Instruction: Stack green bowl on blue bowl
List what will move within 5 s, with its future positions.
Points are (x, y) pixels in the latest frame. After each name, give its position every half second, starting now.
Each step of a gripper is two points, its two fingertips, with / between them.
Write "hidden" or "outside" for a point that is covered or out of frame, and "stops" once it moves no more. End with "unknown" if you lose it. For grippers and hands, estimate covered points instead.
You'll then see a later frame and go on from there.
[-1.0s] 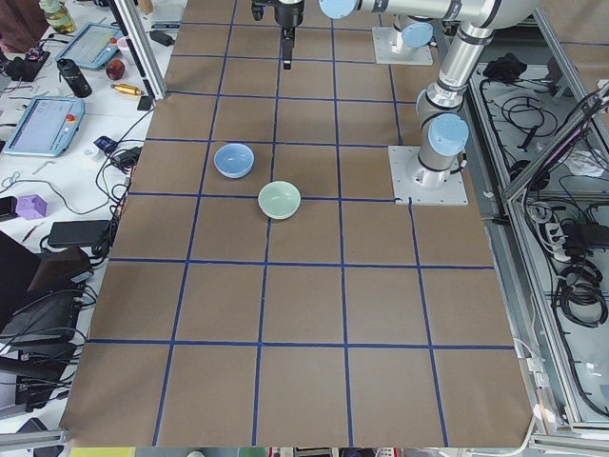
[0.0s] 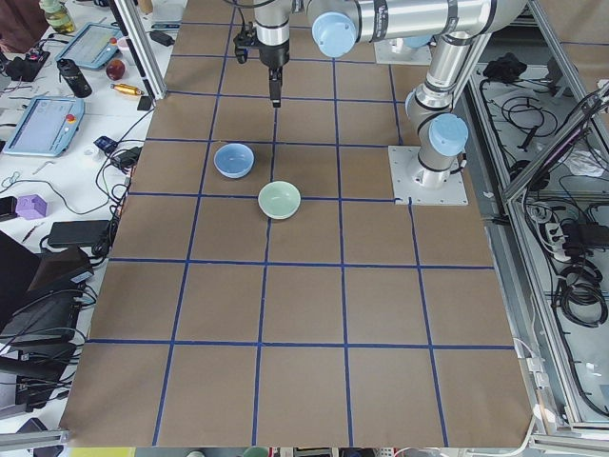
green bowl: (279, 200) (279, 200) (279, 200) (279, 200) (279, 200) (278, 199) (269, 190) (254, 173) (239, 157) (231, 150) (232, 155)
robot gripper: (276, 107)/(276, 101) (273, 150)/(273, 142) (271, 193)/(271, 184) (272, 217)/(272, 207) (276, 224)/(276, 213) (275, 223)/(275, 216) (265, 211)/(265, 207) (249, 192)/(249, 189) (234, 174)/(234, 170) (226, 166)/(227, 162) (229, 171)/(229, 167)

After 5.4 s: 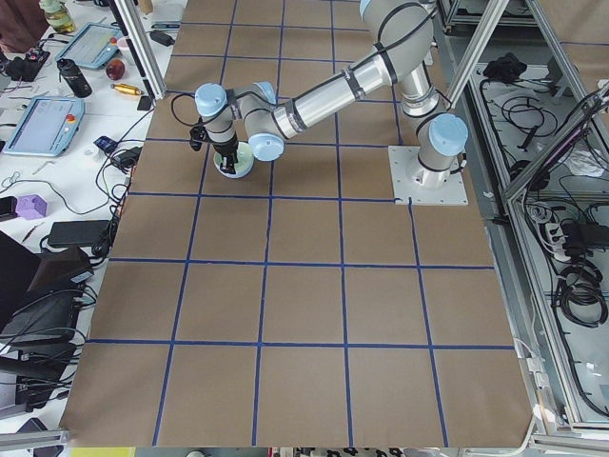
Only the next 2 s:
robot gripper: (230, 174)/(231, 170) (228, 166)/(229, 158) (245, 122)/(245, 115) (263, 95)/(263, 89) (280, 75)/(280, 70)

